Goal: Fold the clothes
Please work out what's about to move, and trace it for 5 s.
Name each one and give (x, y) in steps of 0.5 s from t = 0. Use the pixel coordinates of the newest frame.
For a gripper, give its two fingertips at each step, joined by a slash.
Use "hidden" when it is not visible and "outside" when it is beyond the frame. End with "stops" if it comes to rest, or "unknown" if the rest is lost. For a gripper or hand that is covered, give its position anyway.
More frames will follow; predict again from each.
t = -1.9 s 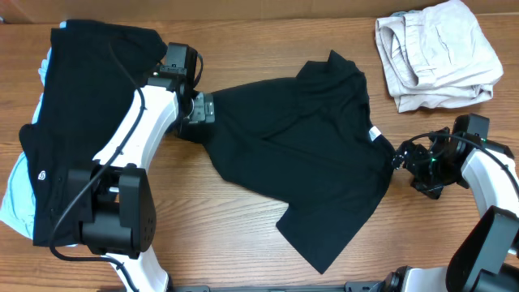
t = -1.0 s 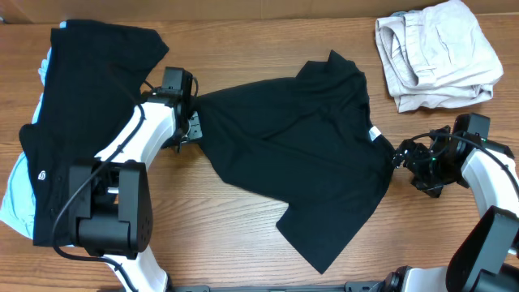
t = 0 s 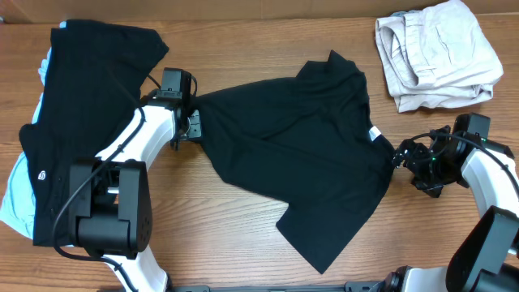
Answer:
robot's left gripper: (173, 131)/(192, 129) (176, 136)/(192, 135) (177, 134)/(178, 134) (177, 134)/(178, 134) (169, 80)/(169, 80) (169, 73)/(169, 73) (169, 68)/(170, 68) stops
robot's right gripper: (385, 161)/(411, 181) (386, 161)/(411, 181) (386, 161)/(411, 181) (384, 160)/(406, 179) (382, 166)/(396, 180) (370, 183)/(388, 193) (314, 204)/(338, 208) (285, 241)/(311, 236) (281, 253)/(307, 246) (290, 256)/(314, 251) (295, 252)/(307, 251)

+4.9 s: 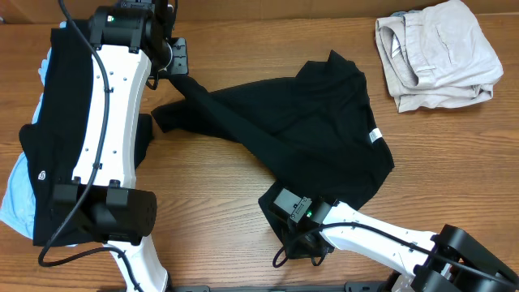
black t-shirt: (302, 141) (302, 141) (297, 128) (278, 126) (259, 124) (259, 200) (276, 182) (269, 127) (266, 115) (267, 123) (269, 133)
robot's left gripper: (169, 67)/(170, 67) (169, 67)/(170, 67) (169, 66)/(169, 66) (122, 20)/(123, 20) (45, 16)/(45, 16) outside (69, 47)/(70, 47) (132, 20)/(132, 20) (145, 24)/(145, 24) (144, 53)/(144, 53) (155, 78)/(157, 78)
robot's right gripper: (294, 253)/(307, 251) (306, 248)/(306, 248) (326, 190)/(326, 190) (408, 92)/(408, 92) outside outside outside (431, 19)/(432, 19) (381, 13)/(382, 13) (372, 54)/(372, 54) (378, 81)/(378, 81)

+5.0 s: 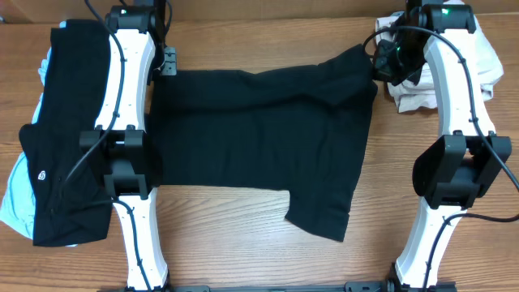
robot's left gripper: (155, 78)/(157, 78) (154, 83)/(169, 83) (113, 43)/(158, 39) (84, 42)/(140, 35) (109, 126)/(155, 110) (136, 169)/(169, 153) (138, 180)/(158, 165) (151, 176)/(151, 176) (151, 176)/(151, 176) (151, 177)/(151, 177) (146, 165)/(146, 165)
robot's right gripper: (378, 81)/(378, 81) (366, 114)/(378, 118) (378, 91)/(395, 97) (408, 127)/(431, 135) (380, 171)/(402, 182) (363, 182)/(385, 192) (354, 188)/(376, 198) (352, 192)/(373, 203) (327, 225)/(344, 231) (336, 233)/(337, 234) (333, 216)/(346, 223)

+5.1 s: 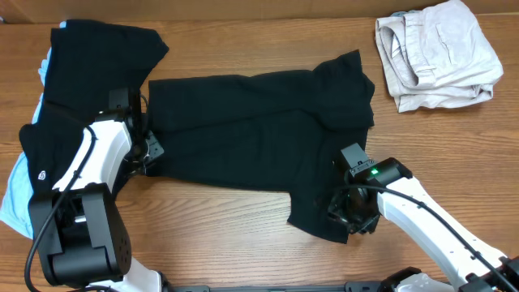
robot's left gripper: (147, 165)/(147, 165) (147, 165)/(148, 165) (148, 165)/(148, 165) (148, 164)/(148, 164) (141, 151)/(141, 151) (137, 160)/(137, 160) (136, 153)/(137, 153) (145, 140)/(145, 140) (148, 133)/(148, 133) (138, 150)/(171, 136) (130, 131)/(164, 119)
robot's right gripper: (334, 220)/(349, 227) (331, 234)/(349, 243) (333, 238)/(346, 244) (340, 241)/(340, 241) (340, 219)/(341, 219) (362, 224)/(362, 224) (374, 194)/(374, 194) (376, 134)/(376, 134) (379, 104)/(379, 104) (363, 113)/(380, 119) (367, 100)/(389, 107)

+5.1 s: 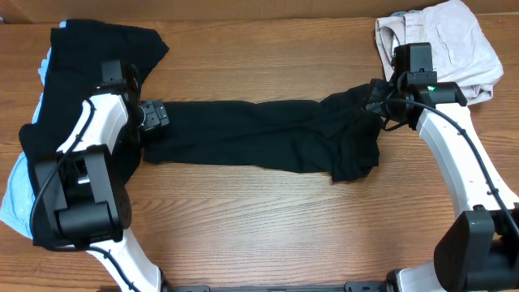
black t-shirt: (268, 135) (268, 135) (268, 135) (268, 135) (268, 135) (268, 135) (268, 135) (268, 135) (268, 135) (257, 133) (257, 132)
robot's left gripper: (130, 133)/(162, 121) (126, 137)/(141, 129) (103, 144)/(122, 134) (68, 109)/(103, 90) (127, 93)/(162, 87) (150, 122)/(181, 118) (145, 137)/(177, 133) (146, 136)/(174, 132) (168, 137)/(170, 137) (152, 131)/(153, 131) (175, 108)/(176, 108)
robot's right gripper: (367, 101)/(389, 108) (366, 103)/(390, 111) (365, 105)/(391, 113) (365, 105)/(391, 113) (364, 105)/(391, 114) (364, 105)/(392, 114) (364, 102)/(392, 111) (363, 103)/(392, 111) (363, 104)/(392, 113) (351, 112)/(379, 121) (350, 112)/(379, 122)

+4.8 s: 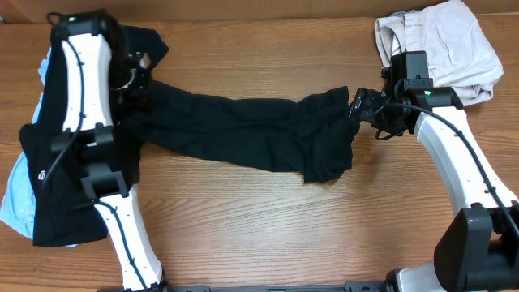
black t-shirt: (245, 131) (274, 133) (282, 133) (282, 132) (278, 133) (278, 133) (282, 133) (287, 134) (319, 132) (313, 128) (285, 136)
robot's left gripper: (152, 109)/(152, 109) (214, 108)/(220, 109) (246, 110)/(253, 112) (246, 102)/(279, 111) (217, 98)/(251, 103) (198, 97)/(233, 105) (196, 96)/(231, 105) (195, 96)/(230, 104) (175, 95)/(212, 100) (171, 94)/(208, 98) (172, 91)/(208, 96)
robot's right gripper: (350, 112)/(379, 122) (350, 112)/(379, 122) (350, 113)/(380, 124) (347, 112)/(380, 123) (331, 126)/(363, 138) (323, 124)/(351, 136) (317, 128)/(329, 133) (331, 128)/(331, 129) (381, 120)/(381, 120) (335, 107)/(335, 107) (256, 126)/(272, 122)

